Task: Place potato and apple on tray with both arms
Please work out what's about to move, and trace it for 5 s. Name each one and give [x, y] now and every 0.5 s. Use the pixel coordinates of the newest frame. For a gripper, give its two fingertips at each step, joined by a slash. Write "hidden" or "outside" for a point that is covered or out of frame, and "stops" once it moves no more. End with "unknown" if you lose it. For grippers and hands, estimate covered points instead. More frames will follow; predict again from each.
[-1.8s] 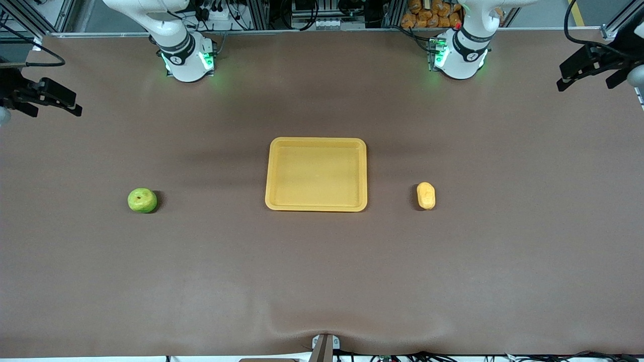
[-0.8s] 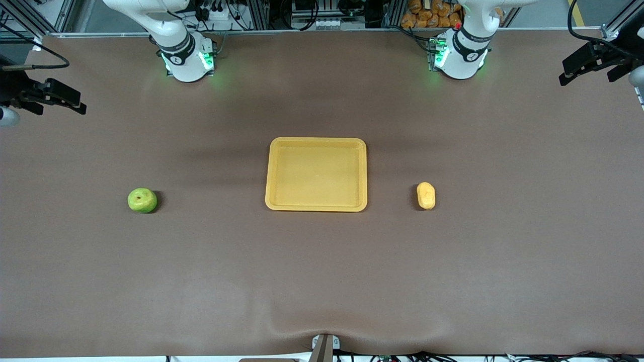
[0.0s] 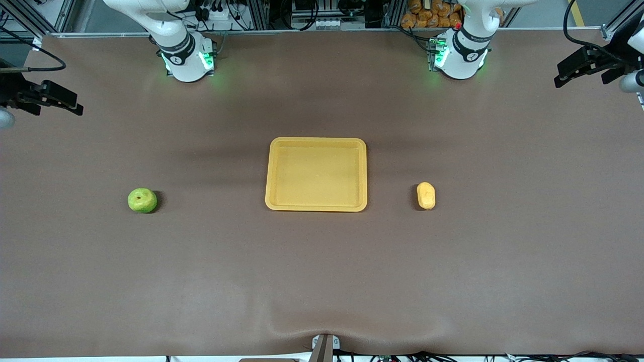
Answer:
yellow potato: [426, 195] [426, 195] [426, 195] [426, 195] [426, 195] [426, 195] [426, 195] [426, 195] [426, 196] [421, 194] [411, 189]
robot's left gripper: [559, 87]/[604, 81] [559, 92]/[602, 87] [538, 123]/[578, 119] [496, 155]/[531, 152] [464, 172]/[495, 169] [450, 188]/[478, 186] [427, 197]/[453, 194] [419, 201]/[443, 198] [418, 201]/[438, 198] [421, 202]/[436, 201] [415, 196]/[430, 193]
robot's right gripper: [42, 112]/[81, 112] [58, 129]/[95, 129] [79, 148]/[113, 148] [110, 177]/[141, 176] [119, 189]/[149, 187] [112, 193]/[141, 190] [113, 194]/[140, 191] [112, 201]/[139, 198] [119, 201]/[145, 199] [125, 199]/[150, 199] [128, 201]/[153, 201]

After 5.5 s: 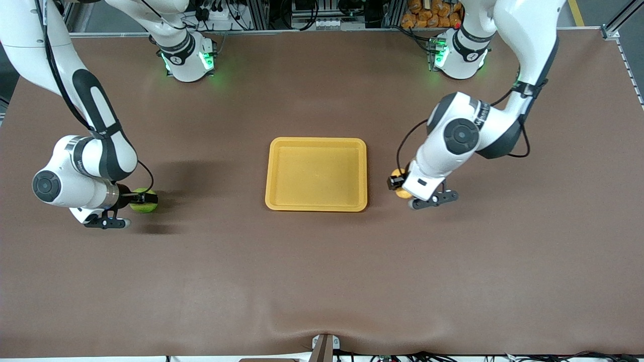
green apple: [143, 200] [138, 198] [140, 193] [162, 186] [219, 170] [251, 164] [263, 165] [273, 165] [283, 164] [286, 167] [284, 180]
yellow potato: [401, 184] [377, 173] [359, 167] [353, 168] [352, 170] [351, 171] [351, 171] [351, 171] hidden [351, 171] [351, 171]
robot's left gripper: [397, 189]/[412, 185] [370, 182]/[386, 178] [354, 175]/[370, 172] [350, 174]/[365, 171] [347, 176]/[363, 173] [344, 175]/[359, 173] [345, 176]/[360, 174] [340, 180]/[365, 174] [352, 178]/[380, 172] [390, 171]/[422, 165] [456, 150]/[495, 139]
robot's right gripper: [130, 200]/[154, 200] [130, 199]/[153, 199] [121, 193]/[147, 191] [148, 185]/[176, 182] [204, 168]/[232, 167] [238, 161]/[264, 160] [251, 161]/[276, 159] [260, 164]/[284, 164] [271, 161]/[294, 163] [273, 163]/[297, 166] [273, 165]/[298, 169]

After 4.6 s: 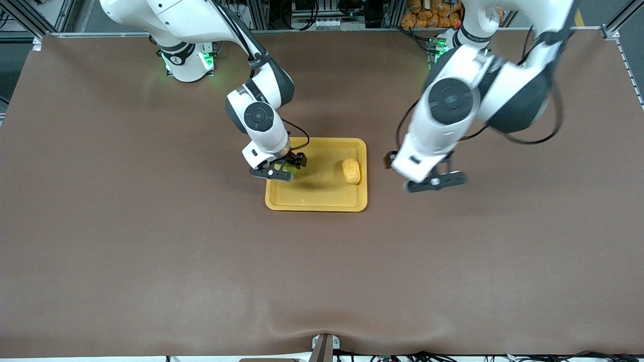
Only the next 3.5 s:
green apple: [287, 168] [284, 182] stops
robot's left gripper: [399, 168]/[433, 162] [465, 147]/[503, 136] [546, 132]/[590, 121] [564, 118]/[611, 112] [550, 107]/[595, 105] [545, 102]/[589, 100] [554, 98]/[598, 95] [560, 95]/[605, 91]
robot's right gripper: [274, 163]/[298, 166] [273, 165]/[298, 169] [235, 169]/[263, 172] [173, 175]/[203, 175] [121, 153]/[155, 152] [52, 127]/[92, 125] [38, 109]/[79, 111] [36, 110]/[77, 112]

